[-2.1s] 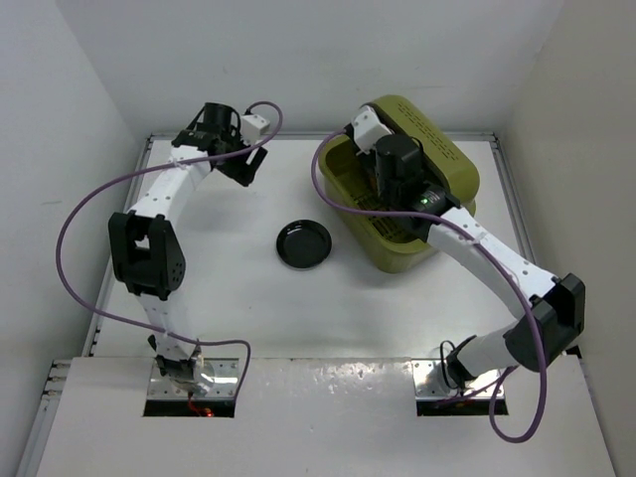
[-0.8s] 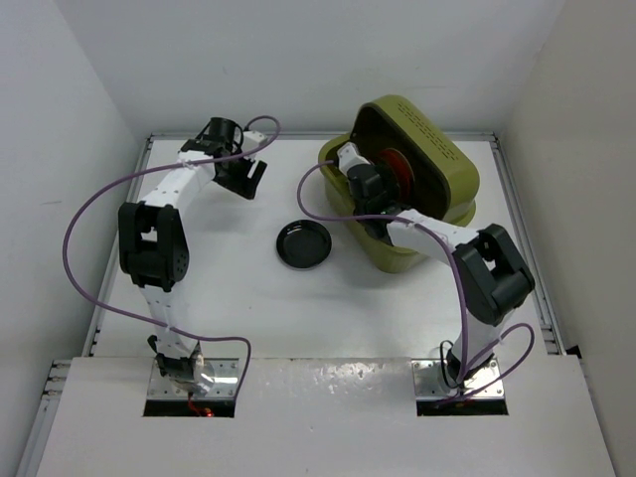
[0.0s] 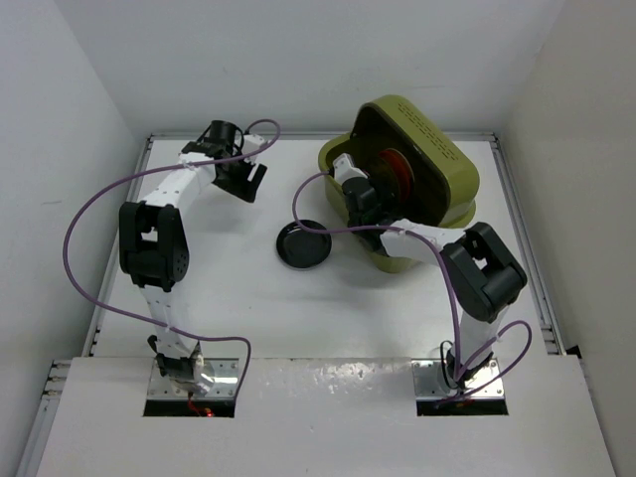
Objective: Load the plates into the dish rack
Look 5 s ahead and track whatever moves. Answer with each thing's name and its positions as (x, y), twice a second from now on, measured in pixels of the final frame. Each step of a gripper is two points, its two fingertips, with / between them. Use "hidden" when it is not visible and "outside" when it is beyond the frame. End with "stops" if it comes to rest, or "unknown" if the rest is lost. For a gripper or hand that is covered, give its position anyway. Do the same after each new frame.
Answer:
black plate: (303, 243) (303, 243) (303, 243) (303, 243) (303, 243) (303, 243) (303, 243) (301, 245) (295, 252) (285, 272) (281, 279)
robot's left gripper: (231, 188)/(252, 199) (230, 193)/(251, 204) (230, 196)/(251, 207) (229, 197)/(250, 208) (229, 195)/(250, 207) (212, 193)/(235, 203) (196, 223)/(222, 234) stops
robot's right gripper: (386, 182)/(386, 182) (387, 187)/(392, 183) (388, 186)/(395, 182) (386, 184)/(401, 175) (379, 176)/(409, 163) (314, 192)/(333, 179) (302, 243)/(326, 233) (313, 248)/(339, 241) (309, 251)/(323, 245) (301, 263)/(317, 254) (306, 268)/(310, 267)

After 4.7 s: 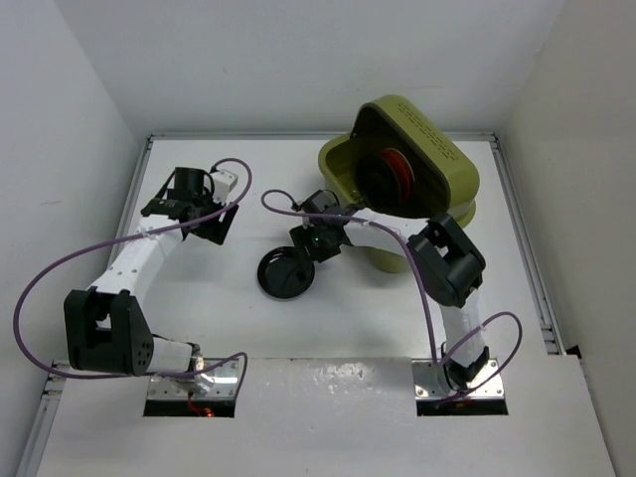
black plate: (285, 272) (277, 284) (320, 220) (363, 153) (372, 169) (373, 176) stops
robot's left gripper: (197, 222)/(223, 234) (198, 221)/(223, 234) (205, 174)/(230, 186) (246, 185)/(268, 196) (246, 187)/(268, 196) stops
robot's right gripper: (304, 266)/(319, 260) (303, 273)/(303, 273) (318, 184)/(318, 184) (393, 140)/(393, 140) (398, 159)/(398, 159) (385, 172)/(385, 172) (384, 177)/(384, 177) (383, 183)/(384, 183) (381, 190)/(390, 185) (375, 185)/(391, 177) (367, 181)/(395, 167)

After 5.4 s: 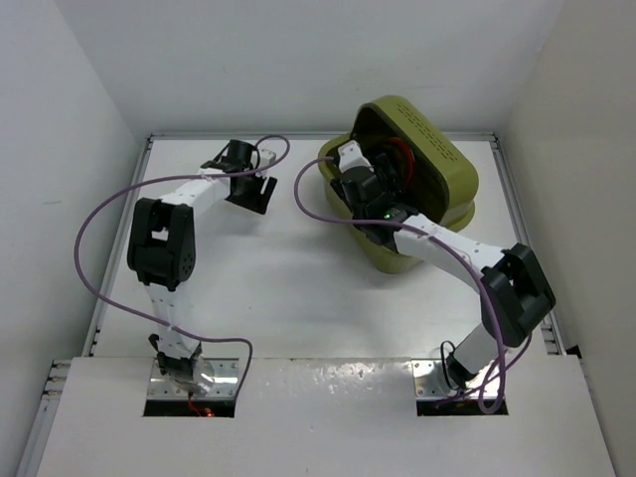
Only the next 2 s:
robot's left gripper: (242, 202)/(263, 210) (233, 196)/(255, 206) (210, 216)/(235, 228) stops
robot's right gripper: (363, 188)/(393, 175) (356, 193)/(378, 183) (360, 253)/(393, 239) (358, 242)/(393, 234) (360, 236)/(396, 229)

